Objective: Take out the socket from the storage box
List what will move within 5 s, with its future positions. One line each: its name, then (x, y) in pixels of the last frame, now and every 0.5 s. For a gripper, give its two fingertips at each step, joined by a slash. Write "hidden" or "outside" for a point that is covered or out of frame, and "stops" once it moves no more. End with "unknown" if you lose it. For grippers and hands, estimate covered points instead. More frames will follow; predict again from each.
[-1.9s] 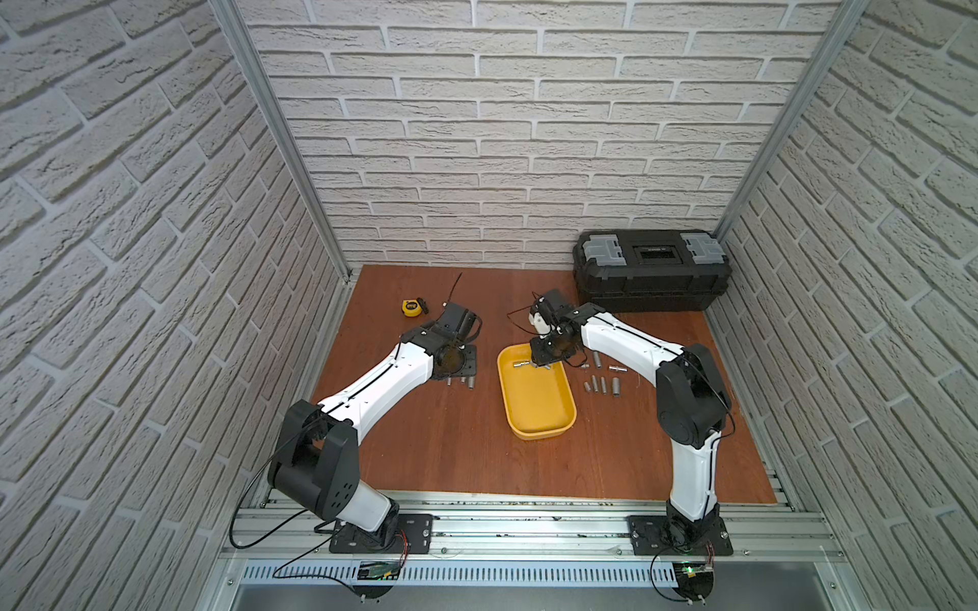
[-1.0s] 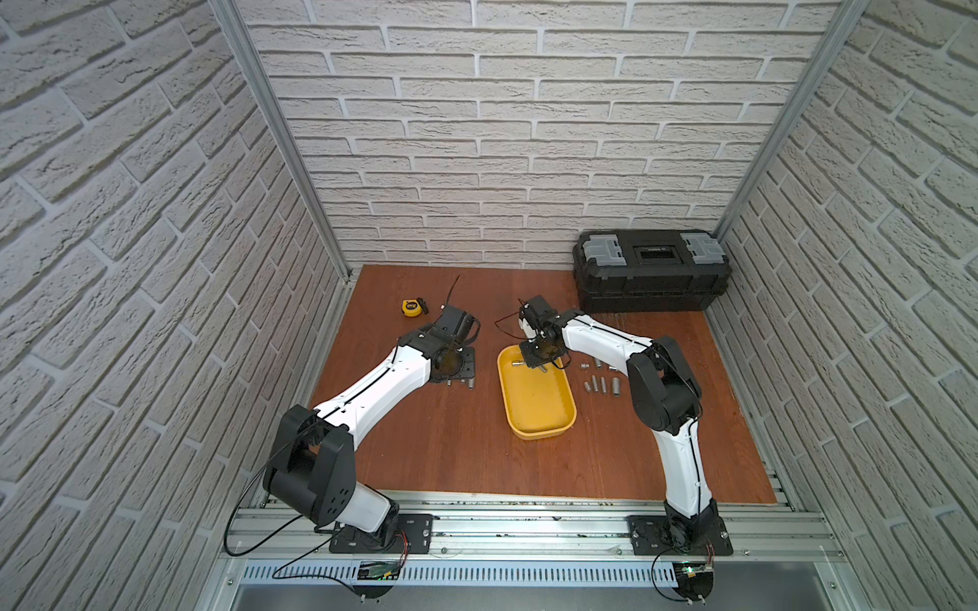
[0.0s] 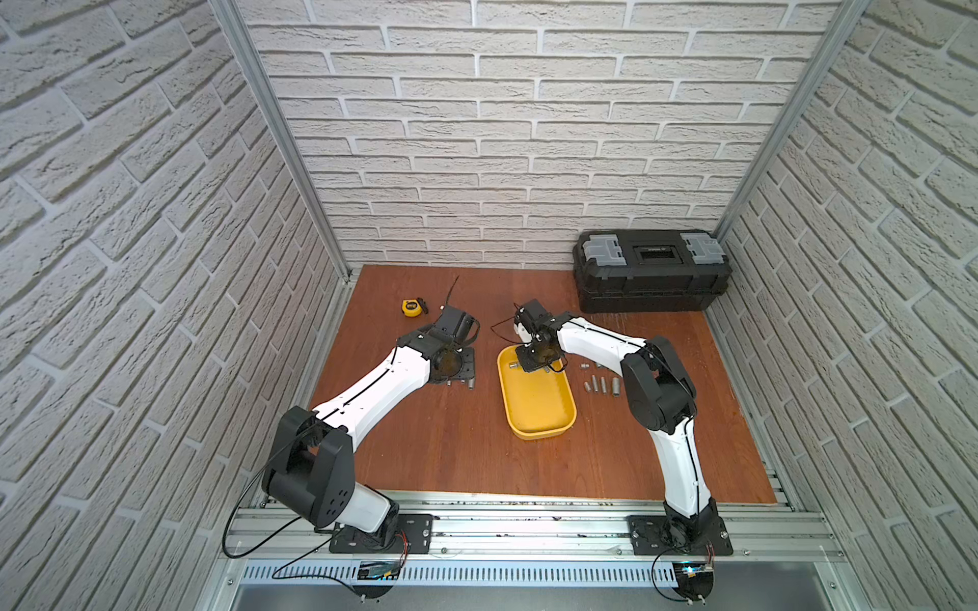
robot's left gripper: (454, 370)/(469, 369) (454, 370)/(469, 369) (454, 370)/(469, 369) (454, 370)/(469, 369) (457, 371)/(472, 371) (470, 370)/(485, 371) (476, 368)/(492, 369) (518, 362)/(534, 365) (536, 364)/(551, 367) stops
robot's right gripper: (525, 366)/(530, 364) (530, 362)/(535, 360) (569, 348)/(574, 348) (573, 372)/(578, 371) (572, 375)/(577, 375) (570, 375)/(581, 374) (574, 350)/(588, 348) (598, 345)/(614, 345) (609, 356)/(625, 358) stops

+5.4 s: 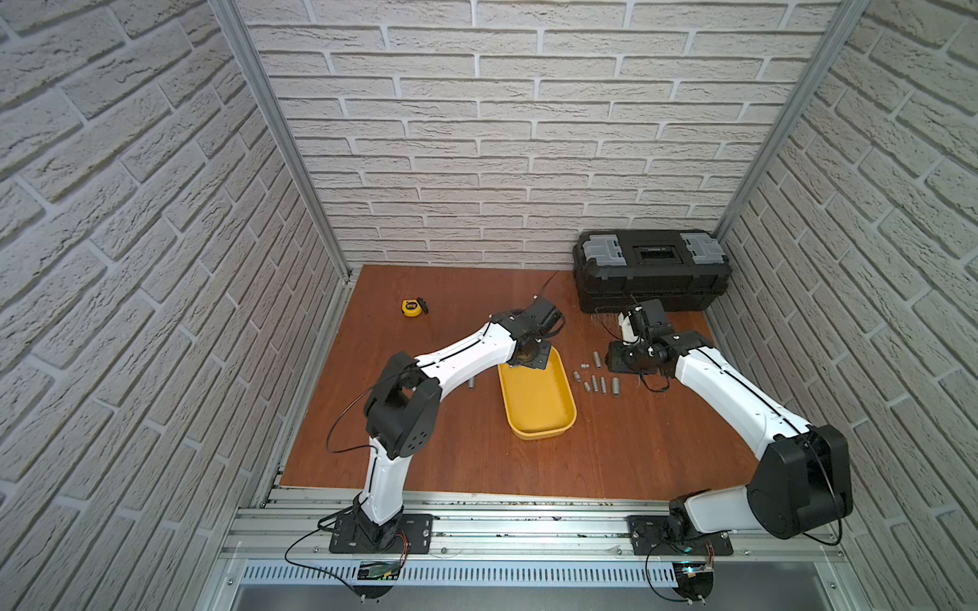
robot's left gripper: (531, 358)/(534, 359) (447, 374)/(450, 374) (440, 394)/(444, 393) (440, 397)/(445, 396) (437, 393)/(446, 392) (427, 377)/(440, 374) (423, 382)/(436, 380) stops
robot's right gripper: (607, 360)/(622, 362) (606, 359)/(621, 361) (606, 359)/(621, 361) (606, 360)/(621, 361) (600, 361)/(615, 362) (542, 365)/(557, 362) (518, 366)/(532, 362) (508, 368)/(521, 364) (505, 365)/(515, 362) (509, 367)/(514, 365) (513, 366)/(518, 364)

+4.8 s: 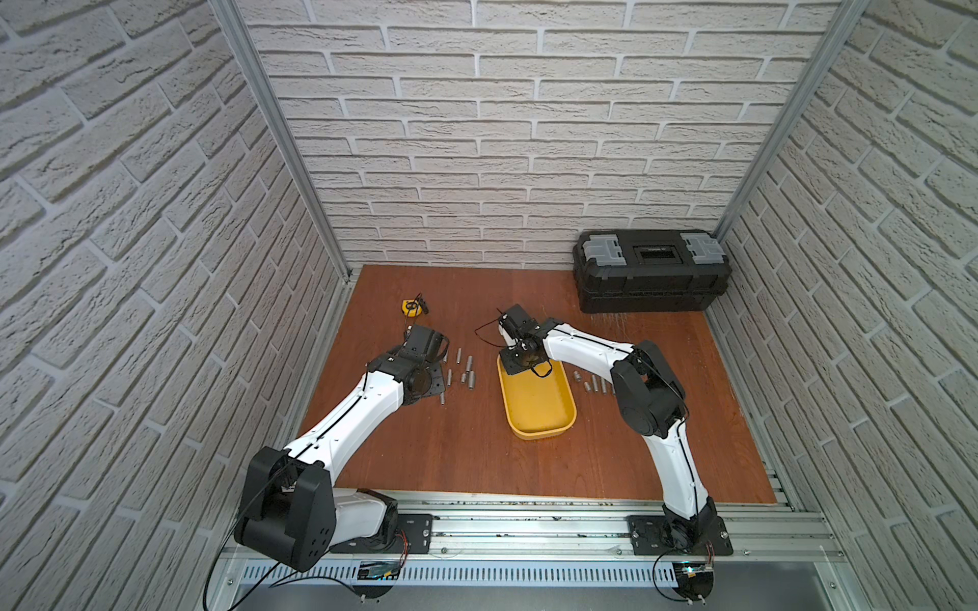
robot's left gripper: (419, 387)/(433, 384) (419, 387)/(433, 383) (439, 374)/(453, 372) (479, 363)/(493, 364) (501, 366)/(514, 368) (507, 368)/(522, 371) (512, 371)/(526, 374) (519, 367)/(530, 370) (521, 368)/(528, 370) (525, 365)/(527, 366) (513, 340)/(515, 340)
robot's right gripper: (509, 366)/(514, 365) (525, 349)/(531, 348) (591, 377)/(597, 377) (608, 401)/(614, 401) (607, 405)/(612, 406) (606, 407)/(613, 408) (604, 405)/(617, 407) (608, 388)/(621, 389) stops

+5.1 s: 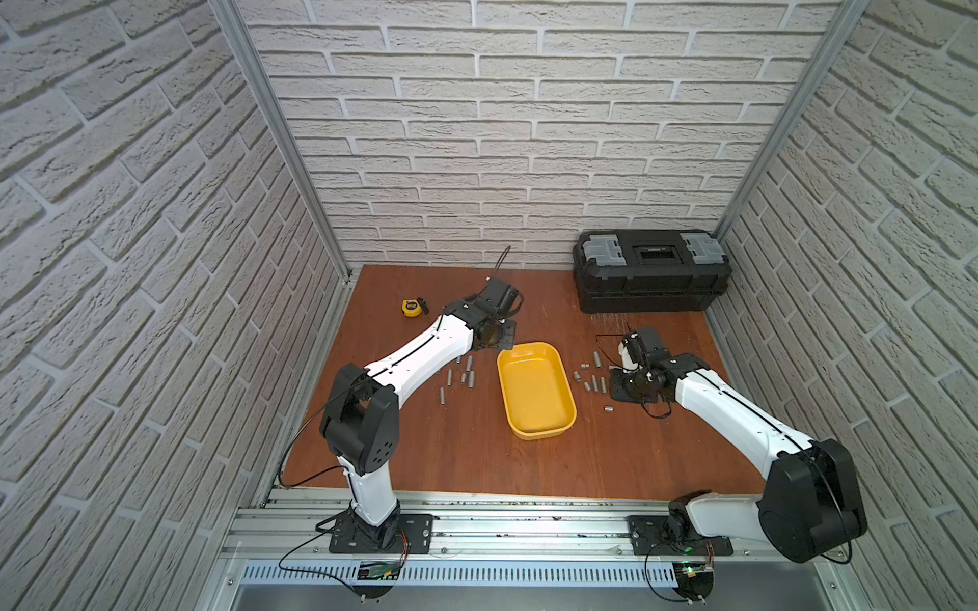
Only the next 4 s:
robot's left gripper: (498, 337)/(501, 338) (466, 373)/(468, 373) (461, 389)/(464, 389) (464, 396)/(466, 396) (463, 396)/(467, 396) (461, 395)/(467, 394) (406, 355)/(432, 351) (355, 378)/(392, 366) (350, 379)/(386, 367)
robot's right gripper: (611, 391)/(619, 392) (611, 391)/(619, 393) (610, 390)/(617, 391) (610, 391)/(617, 392) (610, 391)/(617, 392) (611, 391)/(618, 392) (631, 353)/(646, 354) (637, 366)/(678, 367) (631, 365)/(668, 367)

